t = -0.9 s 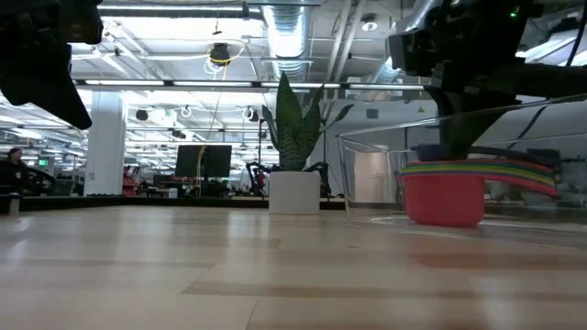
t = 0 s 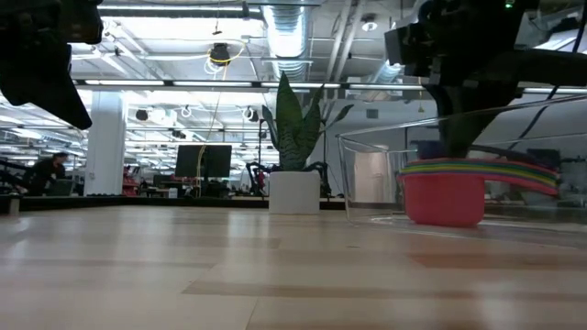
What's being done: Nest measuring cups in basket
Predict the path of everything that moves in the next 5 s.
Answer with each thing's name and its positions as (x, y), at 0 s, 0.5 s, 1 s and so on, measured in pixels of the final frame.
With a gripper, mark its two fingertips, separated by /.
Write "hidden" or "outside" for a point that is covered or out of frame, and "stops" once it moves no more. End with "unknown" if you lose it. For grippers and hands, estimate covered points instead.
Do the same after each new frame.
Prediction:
small dark purple measuring cup: (455, 157) (455, 166) stops
robot's left gripper: (87, 128)/(87, 128) (86, 128)/(86, 128) (87, 128)/(87, 128) (88, 128)/(88, 128) (52, 137)/(52, 137) (76, 123)/(76, 123) (122, 71)/(122, 71) (147, 8)/(147, 8) (133, 13)/(133, 13) outside (131, 29)/(131, 29)
robot's right gripper: (450, 184)/(444, 180) (455, 189)/(438, 177) (476, 146)/(468, 138) outside outside outside outside outside outside outside outside/(479, 9)

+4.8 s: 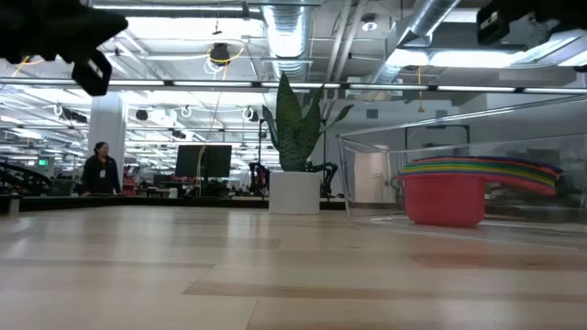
robot's left gripper: (127, 25)/(127, 25) (144, 32)/(144, 32) (153, 35)/(153, 35) (159, 57)/(159, 57) (152, 76)/(152, 76) stops
robot's right gripper: outside (487, 18)/(467, 36) (466, 64)/(453, 78) (449, 125)/(445, 134) (451, 136)/(446, 143) stops

